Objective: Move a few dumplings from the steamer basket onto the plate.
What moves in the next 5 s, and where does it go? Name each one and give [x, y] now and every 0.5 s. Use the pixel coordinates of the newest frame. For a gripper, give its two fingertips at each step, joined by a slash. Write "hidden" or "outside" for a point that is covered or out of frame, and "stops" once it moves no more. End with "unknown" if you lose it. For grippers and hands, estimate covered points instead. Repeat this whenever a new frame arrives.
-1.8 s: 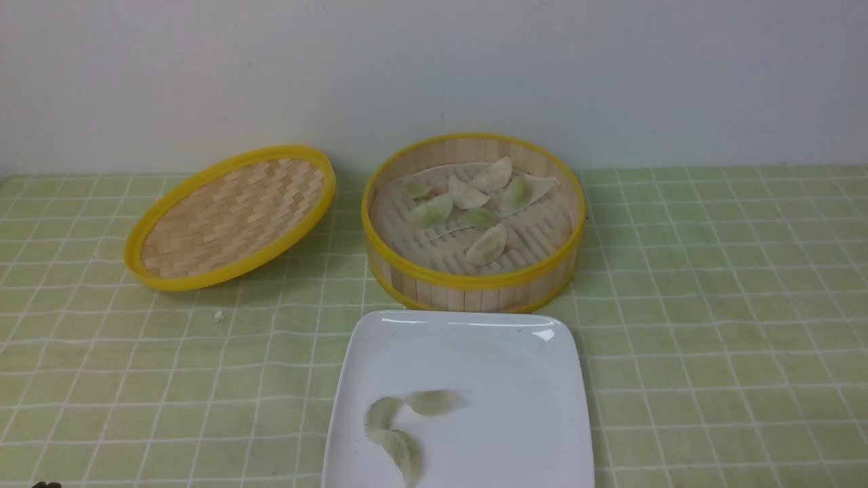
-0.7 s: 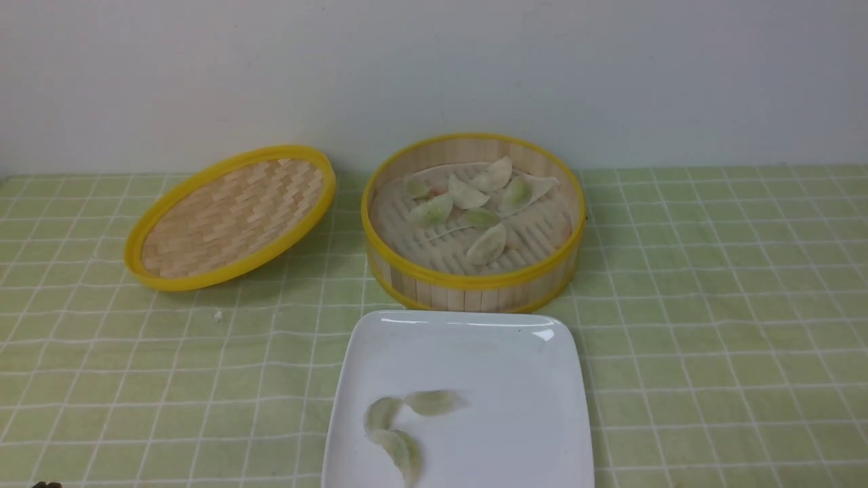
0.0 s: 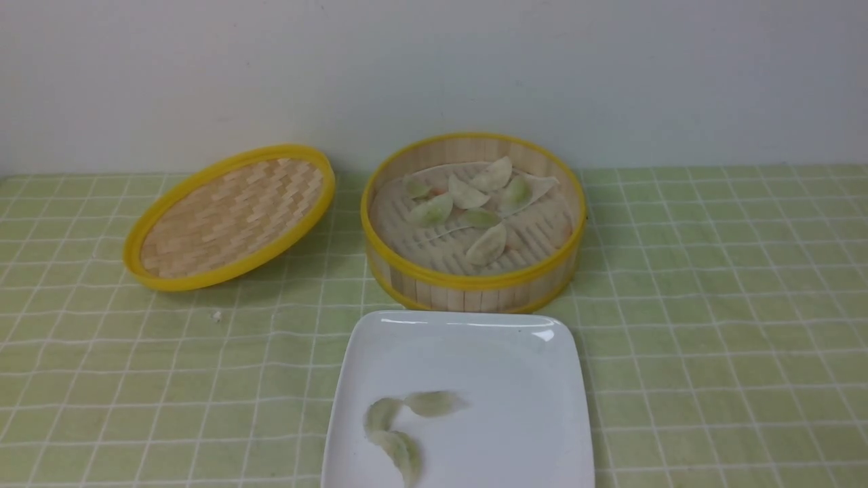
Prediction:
green dumpling: [431, 211] [431, 211] [431, 211] [431, 211] hidden hidden [439, 179] [437, 324] [422, 370] stops
robot's left gripper: outside [112, 175]/[112, 175] [372, 200]/[373, 200] [418, 191]/[421, 194] [417, 206]/[450, 233] [427, 195]/[440, 206] [412, 155]/[430, 162] [415, 361]/[432, 369] [393, 359]/[424, 374] [312, 360]/[313, 360] [210, 448]/[210, 448]
robot's right gripper: outside outside [854, 295]/[854, 295] [856, 308]/[856, 308] [856, 321]/[856, 321] [856, 332]/[856, 332] [856, 333]/[856, 333] [857, 331]/[857, 331] [737, 269]/[737, 269] [557, 183]/[568, 182] [469, 220]/[520, 219]

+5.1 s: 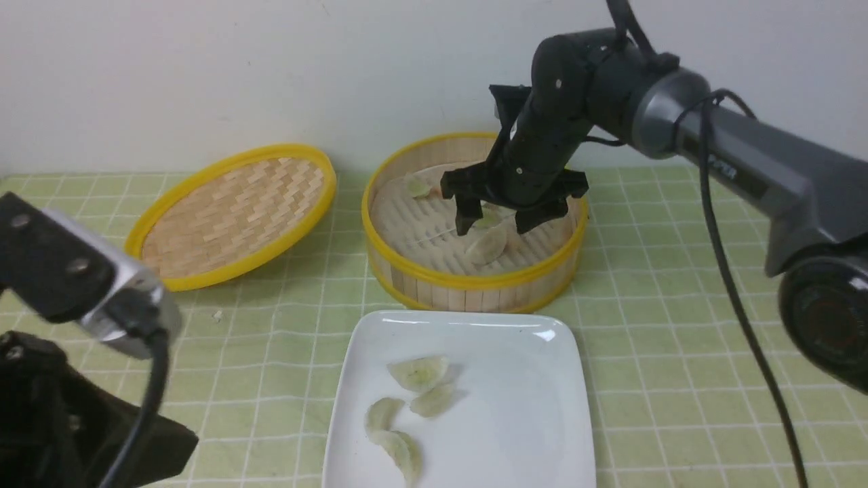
pale pinkish-white dumpling: [487, 245] [483, 245] [469, 243] [469, 237] [476, 237] [480, 344] [478, 411] [479, 434] stops
orange-pink dumpling: [511, 237] [511, 237] [511, 237] [511, 237] [511, 237] hidden hidden [523, 236] [525, 235] [511, 187] [518, 369]
robot's left gripper: [184, 453]/[184, 453] [76, 468]/[76, 469] [60, 476]/[60, 476] [41, 466]/[41, 466] [36, 464]/[36, 465] [37, 465]/[37, 465] [39, 457]/[39, 457] [40, 457]/[40, 457] [39, 458]/[39, 458] [39, 460]/[39, 460] [48, 430]/[48, 430]
robot's right gripper: [463, 225]/[516, 225] [487, 245]/[507, 245] [471, 214]/[474, 214] [449, 229]/[498, 236] [466, 236]/[487, 237] [456, 302]/[480, 295] [454, 382]/[501, 360] [487, 206]/[541, 188] [507, 240]/[538, 229] [494, 189]/[512, 185] [502, 370]/[524, 362]

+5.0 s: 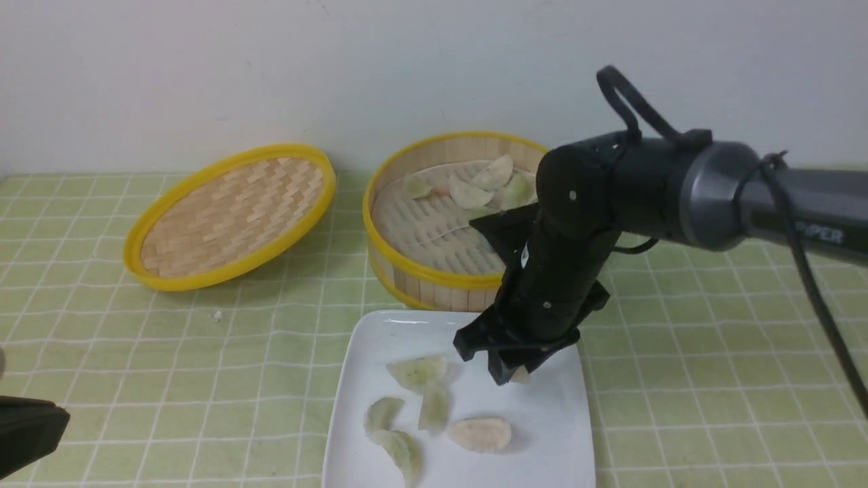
orange-pink dumpling: [518, 369] [523, 387] stops
robot's left gripper: [48, 430]/[48, 430] [57, 395]/[57, 395] [74, 337]/[74, 337] [123, 338]/[124, 338] [125, 392]/[126, 392] [110, 368]/[110, 368] [51, 484]/[51, 484] outside stops
robot's right gripper: [502, 370]/[524, 362] [549, 300]/[588, 285] outside outside outside outside outside outside outside outside outside

